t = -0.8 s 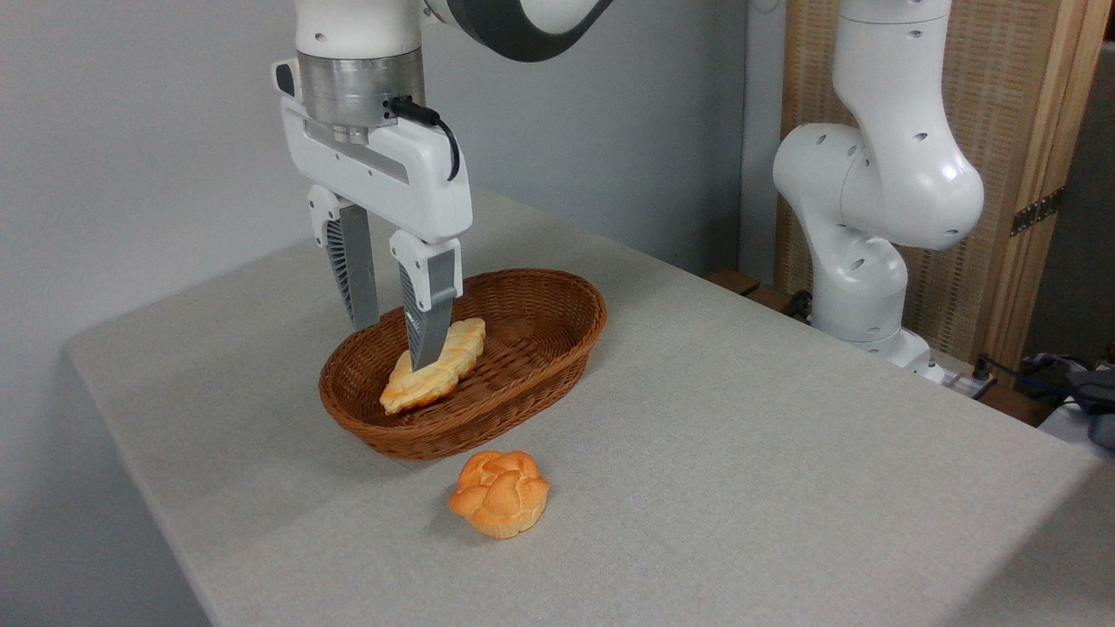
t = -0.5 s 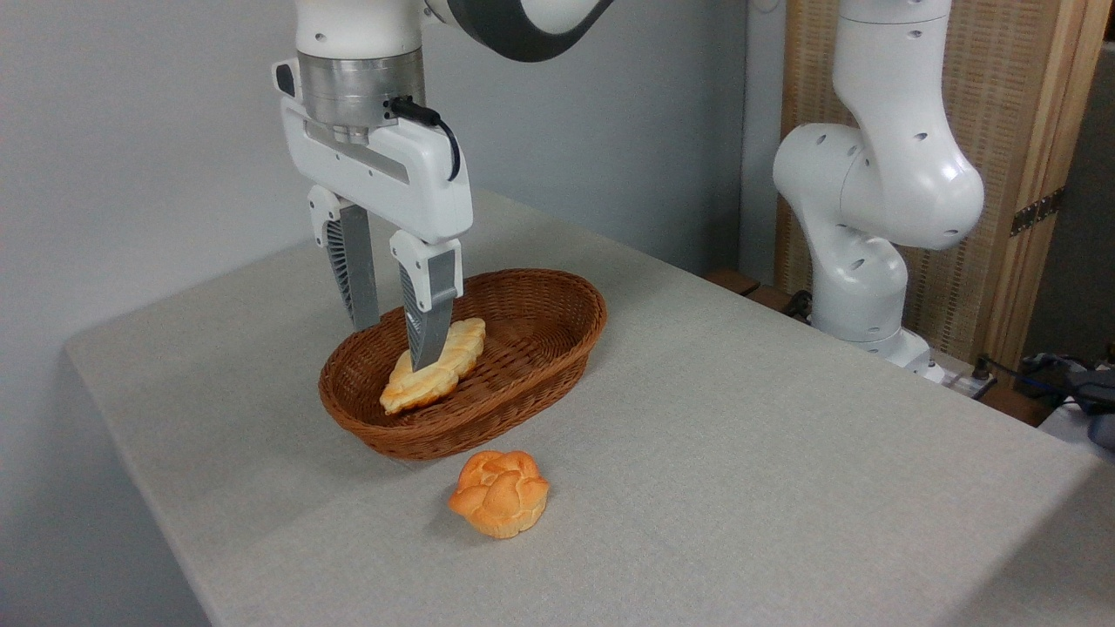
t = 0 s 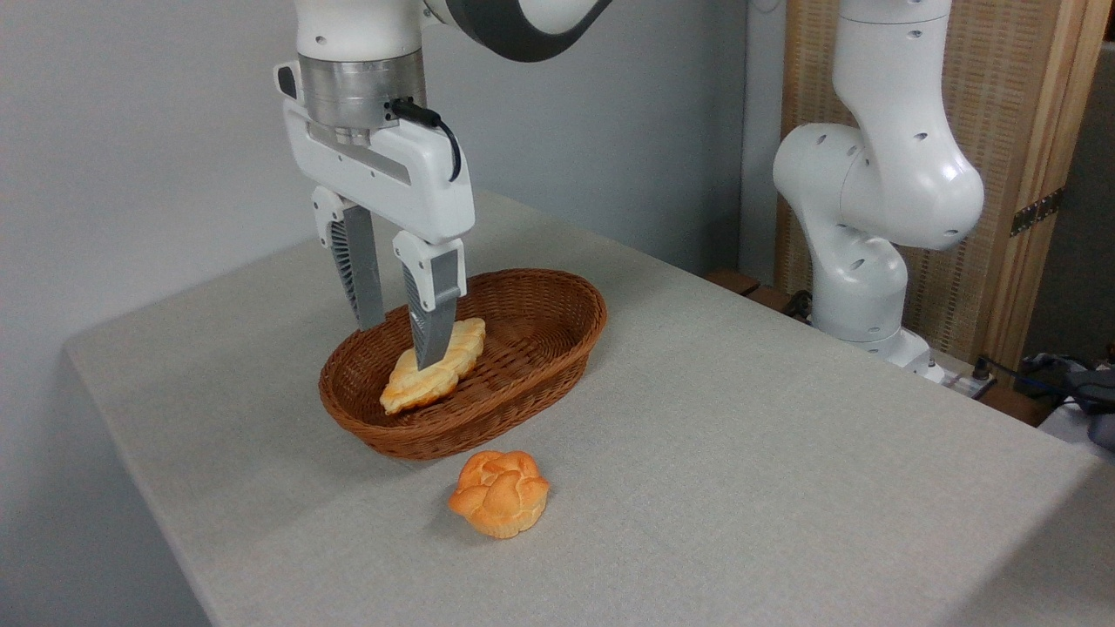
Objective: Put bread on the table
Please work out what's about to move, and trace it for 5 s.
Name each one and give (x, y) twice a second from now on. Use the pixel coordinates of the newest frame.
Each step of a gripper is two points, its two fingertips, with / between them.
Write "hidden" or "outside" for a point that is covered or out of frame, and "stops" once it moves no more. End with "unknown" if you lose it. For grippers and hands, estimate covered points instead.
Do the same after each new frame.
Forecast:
long pale braided bread: (434, 366) (434, 366) (434, 366) (434, 366) (434, 367) (434, 367) (434, 367) (432, 366) (418, 351) (411, 347) (477, 416)
robot gripper: (371, 327)/(429, 367) (394, 327)/(445, 365) (407, 329)/(454, 365) (404, 339)/(452, 372) (400, 356)/(448, 387) (399, 362)/(446, 394) (401, 364)/(444, 392) (409, 369)/(436, 383) (394, 351)/(422, 367) (383, 341)/(416, 361) (446, 401)/(488, 428)

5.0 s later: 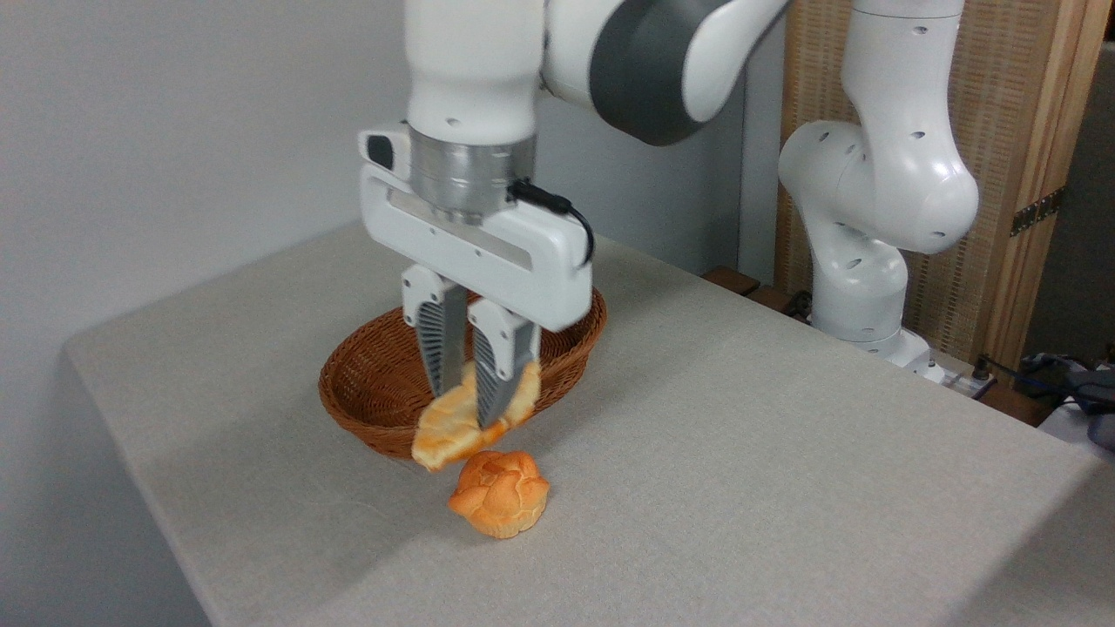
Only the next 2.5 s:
long pale braided bread: (477, 416) (545, 470) (548, 508) (550, 546) stops
robot gripper: (446, 401)/(488, 428) (517, 458)/(552, 491) (507, 448)/(555, 492) (497, 437)/(559, 493) (436, 387)/(492, 437) (377, 323)/(425, 372)

